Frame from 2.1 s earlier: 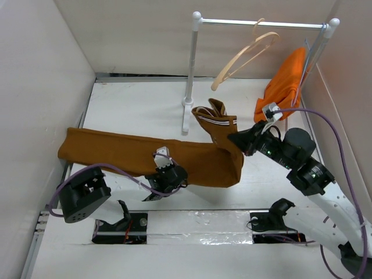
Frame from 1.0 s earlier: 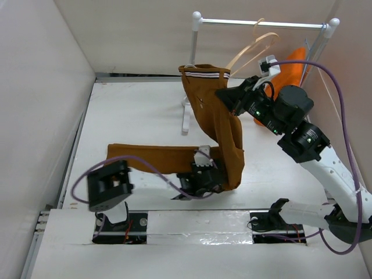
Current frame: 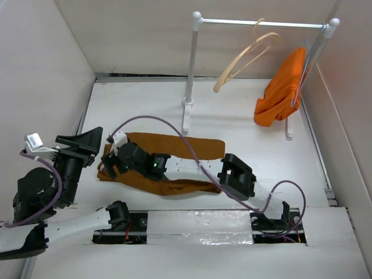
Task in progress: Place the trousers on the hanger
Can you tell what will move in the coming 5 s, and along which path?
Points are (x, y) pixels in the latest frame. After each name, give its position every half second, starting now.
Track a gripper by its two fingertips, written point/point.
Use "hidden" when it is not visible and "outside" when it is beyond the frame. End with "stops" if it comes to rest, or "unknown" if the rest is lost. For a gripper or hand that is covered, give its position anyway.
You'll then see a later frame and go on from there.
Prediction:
wooden hanger: (246, 56) (246, 56) (246, 56) (246, 56) (246, 56) (245, 56) (247, 56) (251, 57) (248, 81) (242, 130) (242, 137)
robot's left gripper: (95, 135)/(102, 127) (145, 148)/(158, 144) (180, 163)/(191, 162) (187, 154)/(189, 154) (175, 138)/(178, 138) (174, 141)/(177, 141) (174, 141)/(177, 141) (171, 140)/(179, 141) (178, 138)/(188, 140) (207, 131)/(218, 134) (221, 130)/(230, 132)
robot's right gripper: (106, 165)/(119, 154) (183, 149)/(183, 149) (212, 181)/(212, 181) (239, 116)/(239, 116) (222, 65)/(239, 65) (224, 61)/(235, 62) (225, 67)/(225, 67) (228, 80)/(228, 80) (228, 109)/(228, 109) (229, 156)/(229, 156) (230, 168)/(230, 168)

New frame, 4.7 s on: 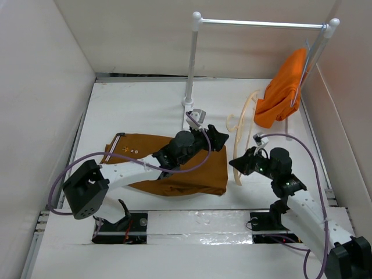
brown trousers: (166, 164) (166, 164) (166, 164) (166, 164) (166, 164) (166, 164) (173, 162) (184, 157) (194, 154) (199, 156) (198, 154)
wooden hanger: (242, 133) (242, 141) (236, 147) (229, 158) (226, 164) (225, 164) (218, 164) (208, 164) (196, 164) (190, 163) (189, 162)
robot's left gripper: (216, 131)/(227, 134) (225, 128)/(234, 130) (228, 134)/(230, 134) (218, 148)/(219, 148) (211, 150)/(213, 149) (211, 149)/(213, 149) (202, 151)/(204, 151) (193, 153)/(195, 153) (181, 149)/(183, 149) (179, 146)/(181, 146) (185, 143)/(187, 143)
robot's right gripper: (229, 162)/(229, 162) (228, 170)/(229, 170) (227, 174)/(233, 170) (235, 166)/(235, 166) (225, 168)/(230, 166) (219, 169)/(224, 167) (227, 162)/(227, 162) (240, 146)/(240, 146) (249, 144)/(249, 144) (252, 150)/(252, 150) (240, 149)/(253, 147)

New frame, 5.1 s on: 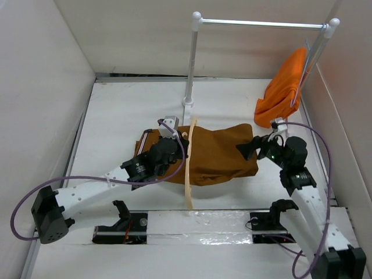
brown trousers: (198, 154) (198, 155) (198, 155) (201, 157) (198, 154) (202, 143) (202, 133) (235, 104) (227, 88) (232, 84) (233, 85)
wooden hanger: (189, 162) (190, 155) (191, 150) (194, 150) (195, 148) (201, 138) (212, 127) (230, 81) (229, 65) (231, 59) (233, 60)
robot's left gripper: (186, 140)/(188, 141) (190, 127)/(192, 127) (190, 121)/(193, 121) (196, 118)/(199, 118) (199, 116)/(201, 117) (201, 115)/(203, 115) (201, 89)/(220, 92) (168, 108)/(183, 109) (166, 133)/(180, 134) (165, 138)/(180, 140) (163, 137)/(177, 139)
robot's right gripper: (236, 145)/(249, 140) (214, 151)/(227, 141) (198, 159)/(203, 154) (182, 165)/(189, 161) (193, 162)/(201, 156) (185, 162)/(185, 162) (200, 140)/(201, 140) (213, 91)/(214, 91) (218, 68)/(219, 68) (220, 64)/(220, 64) (224, 69)/(224, 69)

